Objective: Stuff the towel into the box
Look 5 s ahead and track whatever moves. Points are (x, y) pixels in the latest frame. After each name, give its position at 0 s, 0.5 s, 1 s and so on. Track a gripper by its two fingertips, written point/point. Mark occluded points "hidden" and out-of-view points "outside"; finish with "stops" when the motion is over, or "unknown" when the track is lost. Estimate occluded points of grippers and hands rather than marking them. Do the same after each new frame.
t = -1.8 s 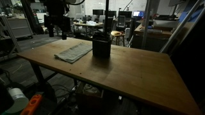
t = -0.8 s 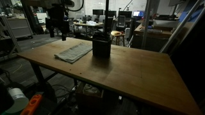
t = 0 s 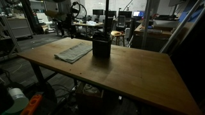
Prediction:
grey towel: (74, 53) (74, 53) (74, 53) (74, 53) (74, 53) (75, 52) (78, 49) (85, 44) (92, 40) (96, 41) (96, 46)
gripper: (72, 39)/(63, 36) (77, 44)/(69, 41) (81, 47)/(73, 45) (85, 52)/(78, 49) (83, 51)/(80, 50) (82, 49)/(81, 48) (82, 41)/(81, 40) (87, 34)/(86, 34) (97, 28)/(96, 28) (98, 31)/(97, 31) (98, 38)/(97, 38)

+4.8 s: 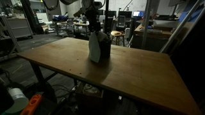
gripper: (97, 37)/(97, 37) (99, 37)/(98, 37) (101, 39)/(100, 39) (105, 43)/(105, 43) (106, 44)/(105, 44) (106, 42)/(103, 42) (105, 29)/(100, 29) (100, 31)/(96, 31) (97, 32)/(97, 32) (97, 38)/(97, 38) (97, 39)/(97, 39)

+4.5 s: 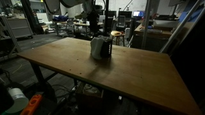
gripper: (97, 37)/(97, 37) (97, 39)/(97, 39) (99, 37)/(99, 37) (100, 39)/(100, 39) (100, 45)/(100, 45) (101, 43)/(99, 43) (101, 31)/(96, 31) (92, 32)/(85, 34) (87, 42)/(80, 41) (91, 50)/(86, 46) (91, 52)/(87, 48)

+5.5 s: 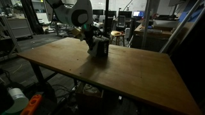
grey towel: (96, 45) (95, 45) (94, 40) (96, 37) (98, 37) (99, 38) (100, 38) (100, 37) (102, 40) stops
gripper: (91, 50)/(90, 49) (90, 50)/(89, 49) (88, 40)/(88, 40) (92, 34)/(91, 34) (97, 34)/(97, 34) (97, 38)/(97, 38) (98, 37)/(98, 37) (100, 33)/(100, 33) (102, 41)/(101, 41) (103, 43)/(102, 43) (103, 46)/(103, 46)

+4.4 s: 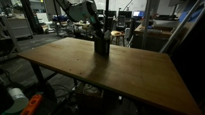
gripper: (103, 43)/(102, 43) (103, 46)/(102, 45) (104, 45)/(101, 45) (103, 34)/(98, 34) (99, 28)/(93, 27) (100, 33)/(94, 32) (104, 34)/(99, 33) (104, 34)/(102, 34) (102, 36)/(102, 36) (99, 39)/(99, 39) (100, 44)/(100, 44)

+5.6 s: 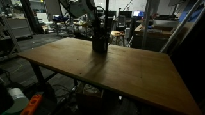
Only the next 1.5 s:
gripper: (104, 40)/(100, 40) (102, 28)/(96, 29) stops

